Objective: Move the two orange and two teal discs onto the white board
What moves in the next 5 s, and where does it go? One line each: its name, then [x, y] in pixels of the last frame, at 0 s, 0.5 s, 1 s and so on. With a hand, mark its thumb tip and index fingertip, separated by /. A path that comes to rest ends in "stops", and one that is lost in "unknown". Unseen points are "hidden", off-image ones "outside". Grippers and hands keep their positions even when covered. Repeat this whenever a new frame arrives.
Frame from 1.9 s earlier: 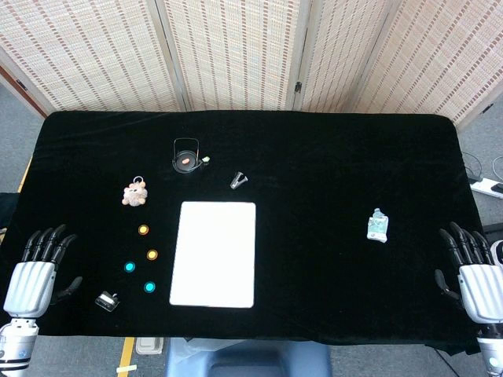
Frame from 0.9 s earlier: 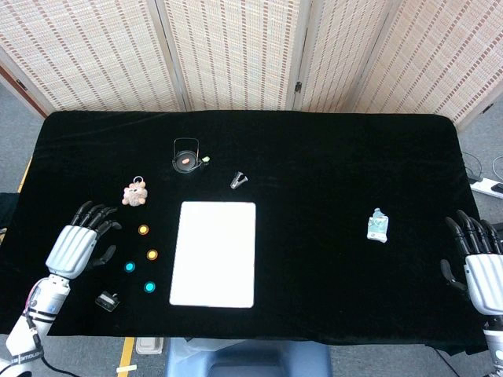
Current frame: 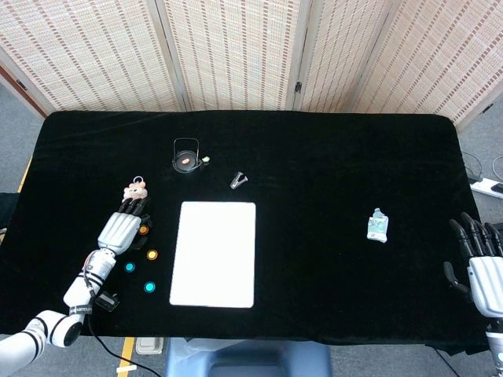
orange disc: [143, 229] [142, 229] [142, 229] [142, 229] [154, 227] [191, 227] [200, 230] stops
left hand: [146, 238]/[150, 224] [143, 236]/[147, 223] [141, 234]/[145, 222] [141, 234]/[145, 222] [152, 233]/[157, 221] [189, 233]/[196, 221] [190, 239]/[200, 219] [157, 259]/[166, 242] [151, 264]/[158, 249] [150, 261]/[155, 247] [151, 259]/[157, 246]
right hand: [446, 262]/[450, 220] [447, 262]/[452, 220] [448, 263]/[453, 221] [450, 263]/[455, 221] [452, 264]/[458, 221] [457, 266]/[465, 224] [457, 265]/[464, 223] [448, 264]/[453, 222] stops

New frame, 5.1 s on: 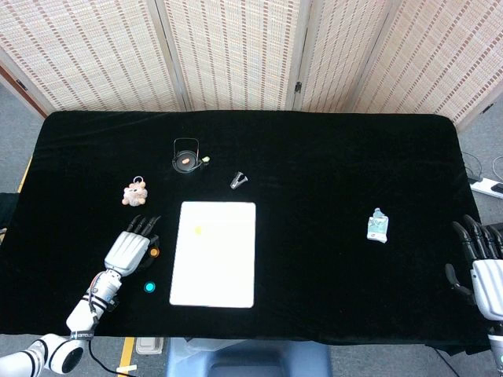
orange disc: [154, 252] [180, 239] [208, 231] [217, 232] stops
teal disc: hidden hidden [130, 267] [130, 267] [130, 267] [130, 267] [130, 267] [130, 267] [130, 267] [130, 266] [138, 261]
left hand: [152, 258]/[157, 246] [178, 245]/[185, 232] [206, 237]/[213, 225] [215, 238]/[222, 225] [214, 238]/[225, 221] [173, 243]/[181, 227] [141, 257]/[147, 241] [129, 270]/[135, 254] [129, 273]/[133, 259] [129, 273]/[133, 260] [137, 268]/[141, 254]
right hand: [449, 265]/[454, 222] [451, 265]/[457, 222] [455, 265]/[461, 223] [458, 266]/[465, 224] [460, 267]/[468, 225] [452, 266]/[459, 224] [448, 265]/[453, 223] stops

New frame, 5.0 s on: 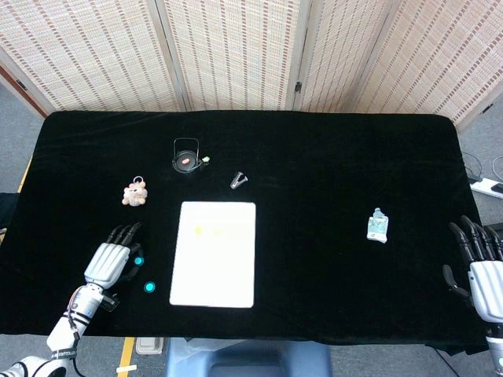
teal disc: [138, 261] [184, 254] [192, 257] [196, 258] [196, 258] [196, 258] [196, 258] [196, 258] [196, 258] [196, 258] hidden
teal disc: [149, 287] [149, 287] hidden [149, 287] [149, 287] [149, 287] [149, 287] [149, 287] [149, 284] [183, 263] [215, 262]
left hand: [137, 268]/[141, 254] [182, 262]/[189, 248] [186, 263]/[196, 245] [170, 266]/[179, 250] [150, 281]/[158, 266] [145, 293]/[154, 278] [147, 295]/[154, 280] [147, 295]/[153, 280] [147, 291]/[154, 277] [180, 269]/[187, 257] [213, 268]/[221, 256]

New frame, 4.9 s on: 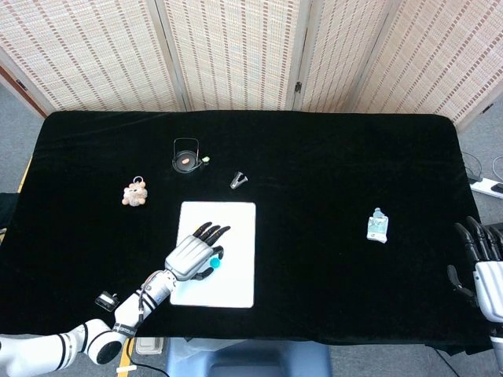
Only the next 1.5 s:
left hand: [212, 269]/[220, 257] [215, 265]/[222, 253] [212, 264]/[223, 247] [183, 245]/[192, 221]

